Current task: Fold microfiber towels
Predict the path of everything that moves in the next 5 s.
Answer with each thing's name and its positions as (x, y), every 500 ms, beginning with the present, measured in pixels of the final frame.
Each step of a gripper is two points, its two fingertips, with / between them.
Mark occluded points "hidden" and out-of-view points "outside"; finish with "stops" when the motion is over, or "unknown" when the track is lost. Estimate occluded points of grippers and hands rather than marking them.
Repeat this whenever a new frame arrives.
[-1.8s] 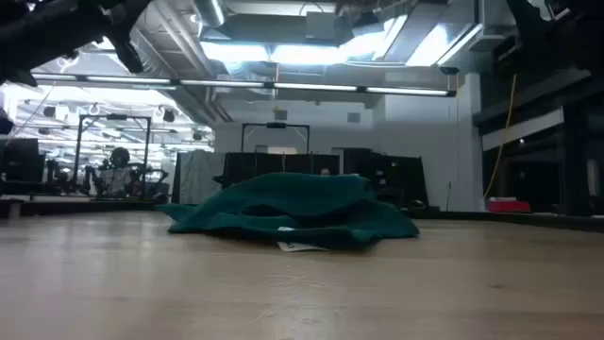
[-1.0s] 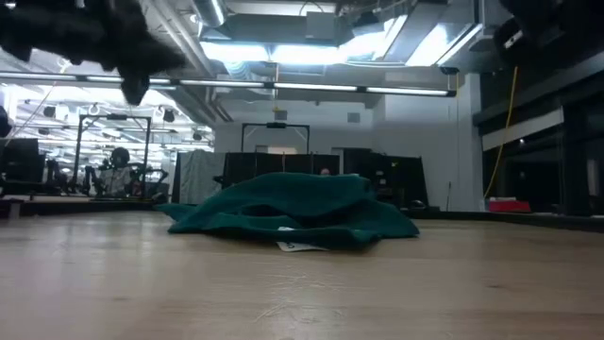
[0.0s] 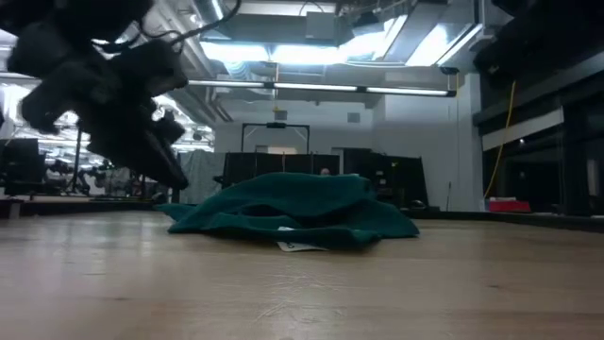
dark green microfiber towel: (293, 212) (293, 212) (301, 212) (289, 205) (281, 179) (278, 199) (280, 165) (284, 194) (288, 223) stops
robot's left gripper: (186, 186)/(181, 185) (188, 205)/(176, 202) (199, 228)/(192, 226) (233, 128)/(233, 127) (261, 12)/(261, 12) (262, 83)/(262, 83) outside (226, 94)/(227, 94) (269, 30)/(270, 14) outside outside
robot's right gripper: (495, 31)/(477, 51) (493, 8)/(472, 37) (493, 8)/(472, 36) outside/(473, 27) outside outside outside outside outside (429, 63)/(408, 85) (378, 171)/(370, 177)

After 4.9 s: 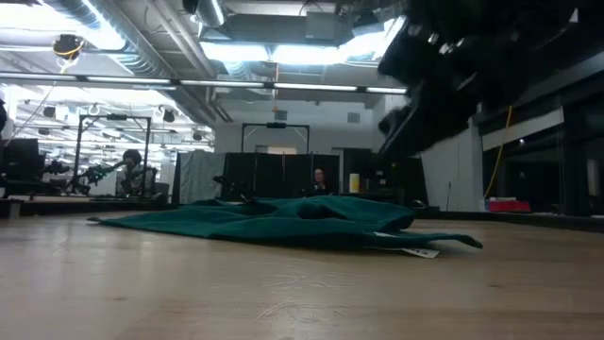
dark green microfiber towel: (288, 223) (288, 223) (288, 223) (288, 223) (284, 223) (282, 224) (281, 225) (279, 226) stops
robot's right gripper: (378, 156)/(370, 162) (373, 190)/(363, 196) (370, 222)/(364, 221) (365, 210)/(360, 212) (362, 226)/(354, 226) (339, 222)/(337, 221) (326, 200)/(322, 204) (321, 200)/(321, 201) (311, 185)/(310, 191) stops

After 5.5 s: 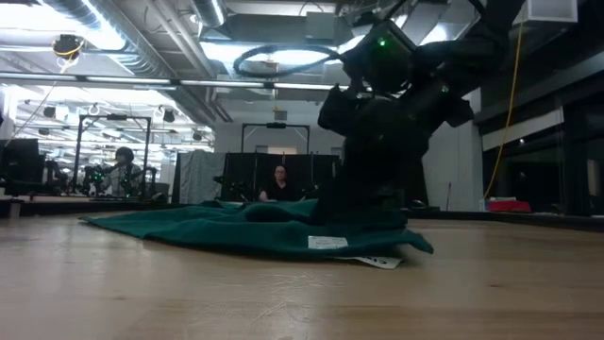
dark green microfiber towel: (277, 229) (277, 227) (285, 223) (306, 220) (334, 221) (344, 225) (344, 228) (344, 228) (344, 228) (337, 229) (311, 229)
robot's left gripper: outside outside outside outside outside outside (194, 1)/(194, 1) (165, 72)/(165, 72) (183, 173)/(183, 173) (172, 229)/(172, 229) (158, 228)/(159, 228)
robot's right gripper: (310, 207)/(309, 213) (320, 220)/(319, 220) (363, 183)/(363, 183) (373, 162)/(373, 162) (415, 166)/(415, 166) (463, 170)/(463, 170) (476, 106)/(482, 133) outside/(446, 59) outside outside outside

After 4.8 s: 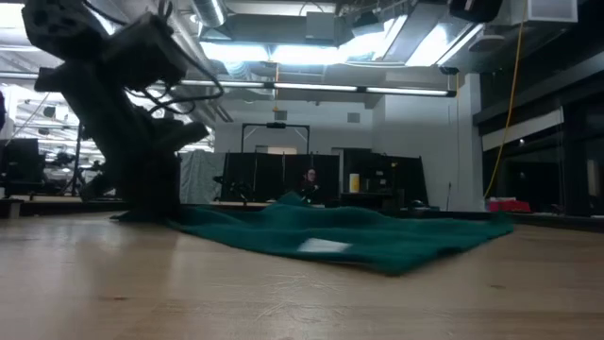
dark green microfiber towel: (326, 231) (288, 226) (288, 226) (288, 226) (268, 226) (206, 227) (206, 227) (206, 227) (207, 227) (258, 235) (264, 236)
robot's left gripper: (169, 234)/(169, 234) (187, 182)/(187, 182) (225, 144)/(225, 143) (251, 192)/(252, 192) (114, 245)/(114, 245) (15, 174)/(16, 174) (290, 161)/(290, 161) (331, 211)/(331, 211) (345, 226)/(345, 226) (422, 241)/(423, 241) (336, 105)/(336, 105)
robot's right gripper: outside outside (412, 33)/(419, 70) (437, 51)/(444, 73) (444, 39)/(448, 60) (446, 30)/(450, 56) (452, 25)/(453, 49) outside/(470, 22) outside/(471, 18) outside/(471, 9) outside/(485, 15)

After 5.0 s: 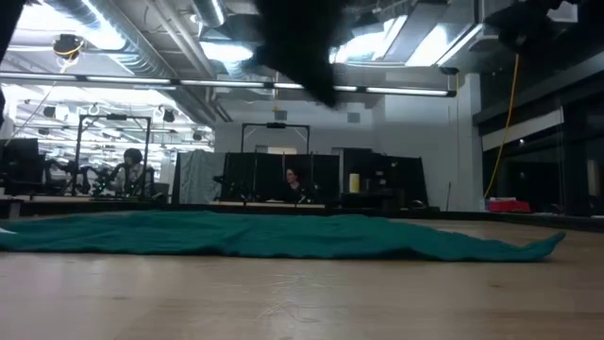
robot's left gripper: (336, 105)/(336, 105) outside outside outside outside outside outside outside outside outside outside
robot's right gripper: outside/(485, 15) outside (602, 30)/(544, 64) outside/(535, 41) (548, 110)/(503, 122) (549, 157)/(512, 165) (576, 235)/(516, 222) (550, 248)/(515, 236) (526, 232)/(525, 232) (532, 229)/(515, 225) (526, 225)/(519, 223)

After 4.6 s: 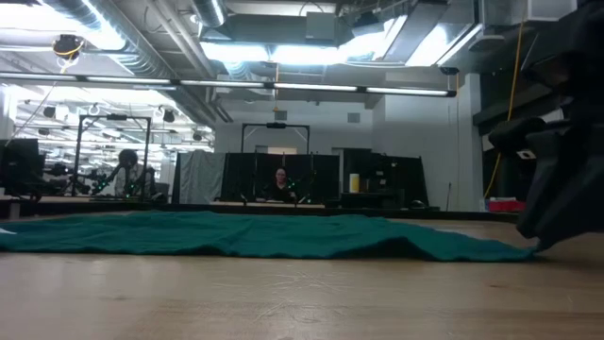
robot's right gripper: (531, 228)/(515, 224) (524, 223)/(518, 221) (524, 220)/(517, 219) (522, 218)/(520, 217) (523, 217)/(518, 216) (522, 215)/(518, 215) (518, 213)/(516, 212) (512, 210)/(507, 209) (509, 203)/(502, 202) (523, 222)/(506, 220) (549, 233)/(522, 232)

